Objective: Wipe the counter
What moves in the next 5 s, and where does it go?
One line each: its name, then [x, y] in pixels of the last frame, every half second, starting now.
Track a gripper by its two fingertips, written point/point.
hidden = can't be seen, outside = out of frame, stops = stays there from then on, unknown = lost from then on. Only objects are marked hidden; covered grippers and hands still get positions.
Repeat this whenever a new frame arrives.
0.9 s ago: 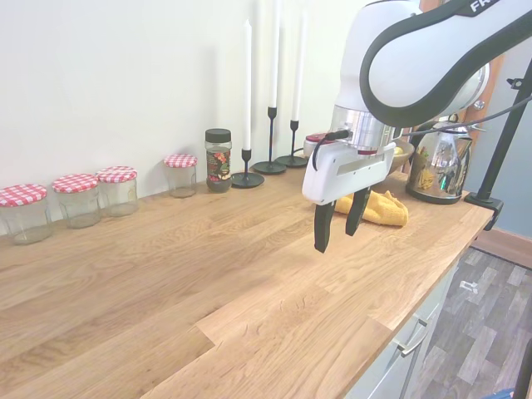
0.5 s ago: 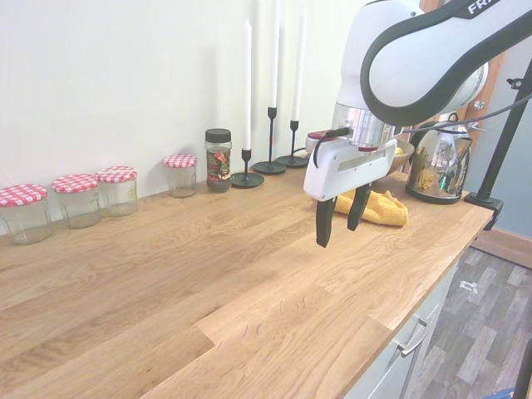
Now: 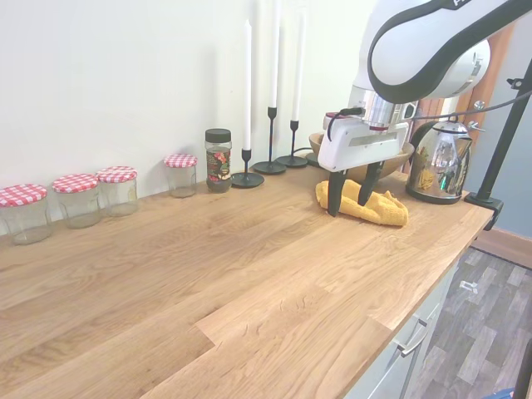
yellow cloth: [361, 203] [361, 203] [361, 203] [361, 203] [360, 203] [360, 203] [358, 200] [358, 200] [348, 201] [309, 212] [271, 231]
robot gripper: [333, 215]/[362, 204] [351, 196]/[377, 188] [365, 191]/[390, 185] [364, 201]/[388, 195] [363, 209]/[388, 202] [364, 209]/[388, 202] [367, 209]/[382, 202] [368, 209]/[379, 202] [358, 211]/[368, 203] [320, 223]/[331, 213] [284, 243]/[295, 230]

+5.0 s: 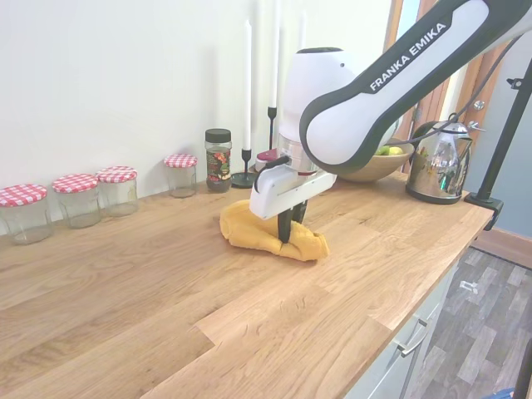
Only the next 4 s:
yellow cloth: [271, 231] [243, 251] [248, 249] [289, 229] [331, 209] [344, 203] [350, 201] stops
robot gripper: [284, 243]/[295, 230] [257, 264]/[269, 249] [263, 262]/[275, 247] [303, 240]/[315, 228] [342, 219]/[354, 210] [353, 213]/[366, 205] [358, 211]/[372, 204] [360, 210]/[375, 202] [356, 207]/[376, 200]

